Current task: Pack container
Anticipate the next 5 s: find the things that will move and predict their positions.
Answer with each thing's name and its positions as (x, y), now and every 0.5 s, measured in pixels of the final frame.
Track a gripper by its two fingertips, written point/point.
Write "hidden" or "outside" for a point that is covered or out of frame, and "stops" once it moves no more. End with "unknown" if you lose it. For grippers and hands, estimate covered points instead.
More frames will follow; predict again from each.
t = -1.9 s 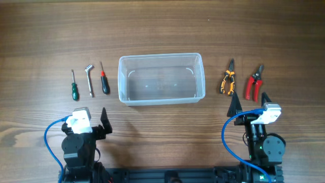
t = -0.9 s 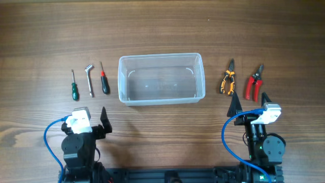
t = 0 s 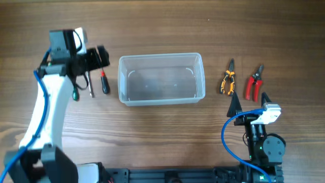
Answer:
silver socket wrench: (89, 80) (89, 80) (89, 80) (89, 80) (90, 80) (113, 70) (152, 53) (159, 81) (161, 86) stops
robot's left gripper: (84, 62)/(108, 56) (74, 77)/(96, 72) (77, 80)/(96, 75) (83, 81)/(95, 79) (92, 79)/(93, 79) (69, 58)/(70, 58) (156, 54)/(156, 54) (163, 86)/(164, 87) (151, 39)/(158, 49) (87, 63)/(92, 61) (97, 78)/(106, 75)

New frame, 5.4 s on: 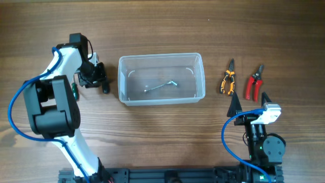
black and red screwdriver: (104, 80) (103, 80) (128, 74) (153, 67) (162, 69) (161, 77) (161, 79) stops
robot's left gripper: (99, 86)/(108, 83) (103, 85)/(105, 84) (95, 65)/(97, 64) (159, 47)/(160, 49) (158, 78)/(158, 79) (157, 72)/(159, 81) (74, 54)/(87, 57) (65, 91)/(75, 89) (73, 90)/(81, 88) (76, 90)/(77, 90) (65, 52)/(66, 52)

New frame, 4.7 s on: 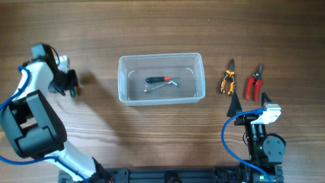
green screwdriver: (72, 84) hidden hidden (161, 95) (162, 98) stops
robot's left gripper: (73, 86)/(73, 86) (103, 44)/(104, 44) (164, 79)/(164, 79) (162, 96)/(162, 97) (162, 81)/(167, 90) (23, 48)/(38, 40) (15, 57)/(36, 39) stops
robot's right gripper: (235, 93)/(262, 93) (235, 93)/(262, 93) (235, 93)/(262, 93) (235, 93)/(262, 93) (235, 93)/(262, 93) (235, 93)/(262, 93) (235, 93)/(262, 93) (243, 63)/(271, 67) (228, 64)/(251, 68) (231, 78)/(238, 79) (228, 84)/(235, 85)

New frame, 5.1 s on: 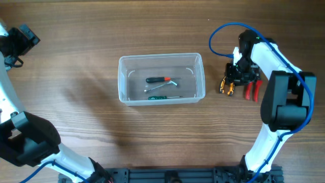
black and red screwdriver: (161, 79) (161, 79) (161, 79) (161, 79) (163, 77) (167, 76) (170, 75) stops
green screwdriver: (162, 98) (162, 98) (162, 98) (162, 98) (162, 99) hidden (169, 97) stops
orange and black pliers: (229, 79) (233, 58) (204, 70) (173, 84) (165, 92) (168, 91) stops
robot's right gripper: (228, 84)/(235, 85) (236, 65)/(238, 65) (183, 45)/(185, 44) (167, 80)/(168, 79) (164, 96)/(170, 83) (211, 53)/(228, 54) (239, 67)/(252, 70) (238, 75)/(251, 78) (253, 82)/(270, 88) (243, 90)/(259, 94) (233, 84)/(249, 87)

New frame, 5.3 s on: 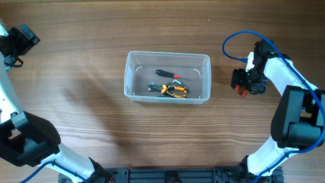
red-handled snips: (248, 81) (249, 79) (249, 80) (243, 79) (209, 76) (175, 72) (164, 75) (167, 81) (169, 85) stops
robot's right gripper: (233, 85)/(251, 89) (249, 78)/(256, 83) (248, 84)/(254, 88) (247, 85)/(252, 88) (255, 46)/(257, 47) (169, 60)/(169, 58) (175, 87)/(176, 84) (168, 47)/(179, 31) (244, 21)/(272, 21) (246, 18)/(275, 18) (305, 40)/outside

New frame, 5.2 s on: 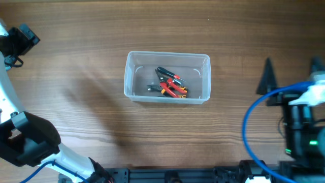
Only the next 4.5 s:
robot's left gripper: (16, 57)/(37, 39) (16, 57)/(37, 39) (16, 57)/(37, 39) (16, 57)/(37, 39) (16, 57)/(37, 39) outside/(9, 4) (33, 89)/(67, 79) (74, 100)/(101, 96) (82, 103)/(107, 101) (81, 103)/(107, 101)
robot's right gripper: (270, 58)/(313, 56) (239, 89)/(269, 88) (234, 93)/(260, 93) (231, 94)/(259, 92) stops

